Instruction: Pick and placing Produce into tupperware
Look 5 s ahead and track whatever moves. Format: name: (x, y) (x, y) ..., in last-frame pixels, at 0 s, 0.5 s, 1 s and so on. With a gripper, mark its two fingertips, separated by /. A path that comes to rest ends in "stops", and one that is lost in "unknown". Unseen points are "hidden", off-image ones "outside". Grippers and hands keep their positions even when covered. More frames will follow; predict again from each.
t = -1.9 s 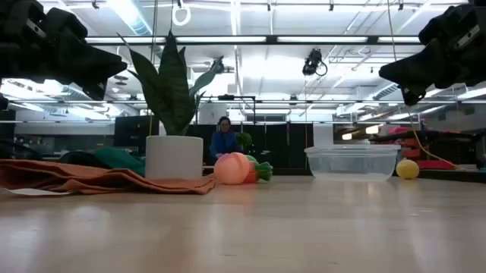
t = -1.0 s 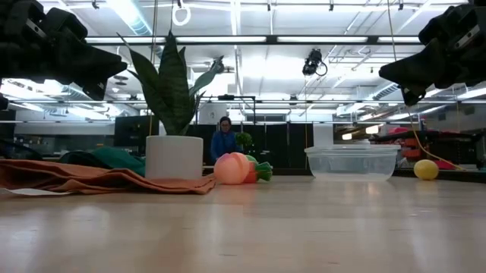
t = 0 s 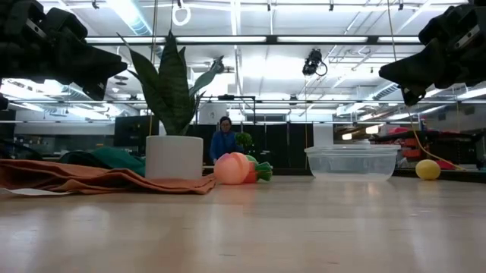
yellow lemon: (428, 170) (433, 170) (438, 170) stops

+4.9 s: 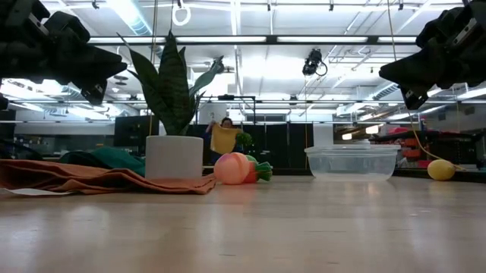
robot's left gripper: (126, 68)/(122, 62) (131, 70)/(128, 66) (131, 34)/(131, 30) (116, 6)/(116, 4) (128, 16)/(129, 14) (139, 7)/(141, 5) (158, 37)/(159, 36) (171, 53)/(172, 52) stops
robot's right gripper: (381, 73)/(381, 73) (374, 80)/(374, 80) (372, 59)/(372, 59) (377, 26)/(377, 26) (369, 19)/(369, 19) (369, 33)/(370, 33) (354, 24)/(354, 24) (348, 8)/(348, 8) (369, 32)/(370, 32) (391, 71)/(394, 71) (427, 112)/(432, 112)

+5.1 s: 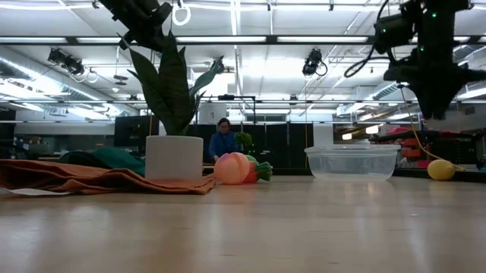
yellow lemon: (441, 170) (441, 170) (441, 170) (441, 170) (441, 170) (440, 170) (439, 170) (439, 169) (438, 168) (438, 165) (417, 137)
robot's right gripper: (429, 120)/(436, 120) (426, 142)/(450, 141) (424, 148)/(453, 143) (424, 158)/(453, 152) (435, 170)/(466, 165) (425, 171)/(454, 168) (424, 177)/(453, 173) (428, 177)/(448, 174) (423, 173)/(438, 172) (430, 167)/(444, 166) (414, 137)/(427, 136)

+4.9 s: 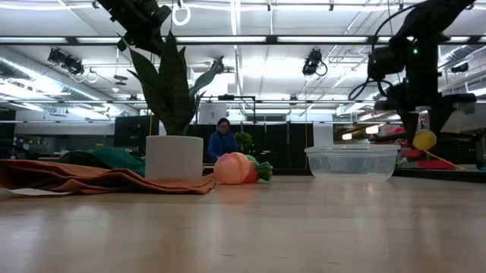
yellow lemon: (424, 140) (389, 128) (369, 136) (360, 153) (356, 161) (357, 165) (363, 167) (368, 167) stops
robot's left gripper: (168, 58)/(169, 57) (168, 58)/(169, 57) (168, 58)/(169, 57) (168, 58)/(168, 58) (167, 58)/(168, 58) (167, 58)/(168, 58) (167, 58)/(168, 58) (167, 58)/(168, 58) (167, 59)/(168, 58) (175, 66)/(176, 65) (188, 88)/(193, 85)
robot's right gripper: (416, 142)/(429, 141) (384, 129)/(394, 130) (357, 137)/(365, 136) (352, 156)/(360, 155) (347, 167)/(355, 166) (345, 169)/(356, 167) (342, 154)/(356, 153) (349, 97)/(363, 103) (374, 67)/(384, 79) (399, 102)/(407, 111) (379, 103)/(389, 109)

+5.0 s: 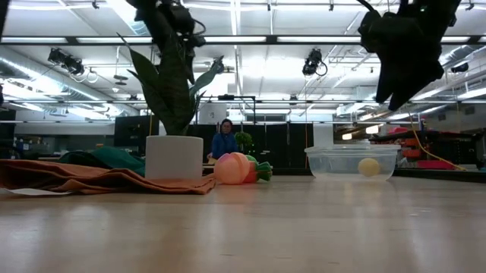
robot's left gripper: (188, 88)/(193, 85) (174, 106)/(186, 101) (180, 105)/(191, 100) (185, 122)/(203, 115) (188, 141)/(208, 136) (182, 148)/(203, 145) (187, 165)/(208, 163) (188, 173)/(209, 171) (193, 173)/(206, 172) (194, 172)/(205, 171) (197, 154)/(208, 152)
robot's right gripper: (379, 103)/(389, 109) (376, 102)/(387, 108) (377, 102)/(387, 108) (376, 102)/(387, 108) (377, 102)/(388, 108) (372, 99)/(383, 107) stops

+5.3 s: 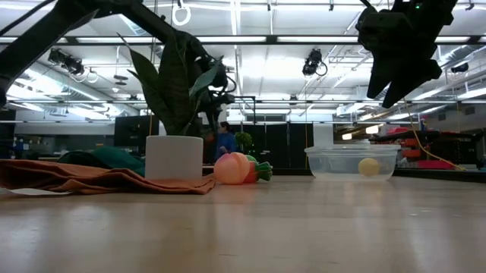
small red strawberry: (208, 134) (239, 95) (271, 61) (299, 51) (320, 57) (335, 76) (336, 92) (334, 107) (332, 121) (330, 132) (329, 140)
robot's left gripper: (205, 139)/(214, 137) (235, 106)/(243, 101) (272, 65)/(279, 56) (299, 58)/(306, 47) (323, 55)/(328, 43) (337, 75)/(344, 65) (336, 102)/(343, 95) (335, 103)/(342, 97) (333, 124)/(341, 119) (331, 141)/(338, 136) (330, 146)/(337, 142)
robot's right gripper: (371, 99)/(383, 107) (375, 96)/(386, 105) (388, 78)/(397, 91) (421, 35)/(423, 63) (407, 14)/(414, 48) (402, 8)/(409, 44) (400, 5)/(406, 42) (395, 8)/(402, 43) (378, 16)/(388, 47) stops

